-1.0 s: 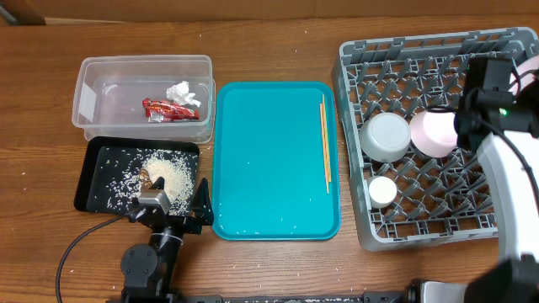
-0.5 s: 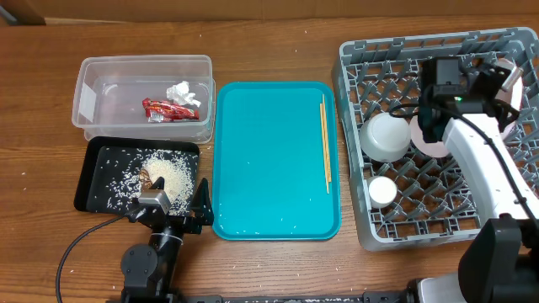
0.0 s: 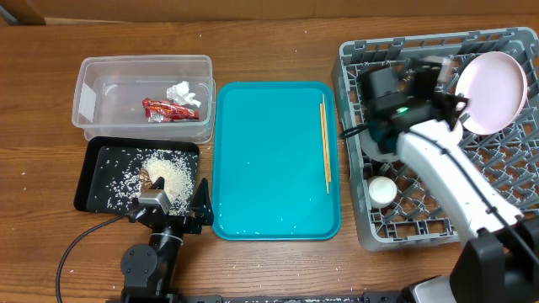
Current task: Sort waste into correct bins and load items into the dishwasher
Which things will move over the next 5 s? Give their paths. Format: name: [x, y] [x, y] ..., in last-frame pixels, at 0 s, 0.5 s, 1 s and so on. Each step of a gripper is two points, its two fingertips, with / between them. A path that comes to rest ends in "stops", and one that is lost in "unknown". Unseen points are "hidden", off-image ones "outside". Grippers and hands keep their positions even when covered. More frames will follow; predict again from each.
wooden chopstick: [327, 137] [327, 137] [327, 137] [328, 137] [328, 137] [328, 137] [328, 137] [325, 139] [322, 131] [332, 94] [362, 107]
robot's right gripper: [442, 101]/[463, 105] [338, 121]/[359, 121] [311, 148]/[326, 146] [315, 155]/[323, 154] [315, 155]/[315, 155] [362, 109]/[362, 109] [330, 124]/[346, 122] [320, 148]/[334, 147] [321, 155]/[321, 155] [347, 97]/[347, 97] [357, 122]/[372, 122]

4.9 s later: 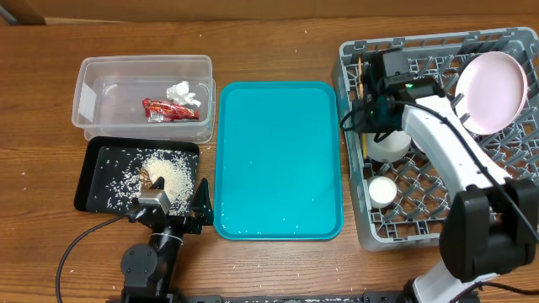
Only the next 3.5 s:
robot's right gripper: [361, 122]/[366, 122] [345, 117]/[378, 114] [369, 192]/[417, 171] [404, 161]/[461, 146] [370, 186]/[414, 170] [360, 183]/[400, 169] stops

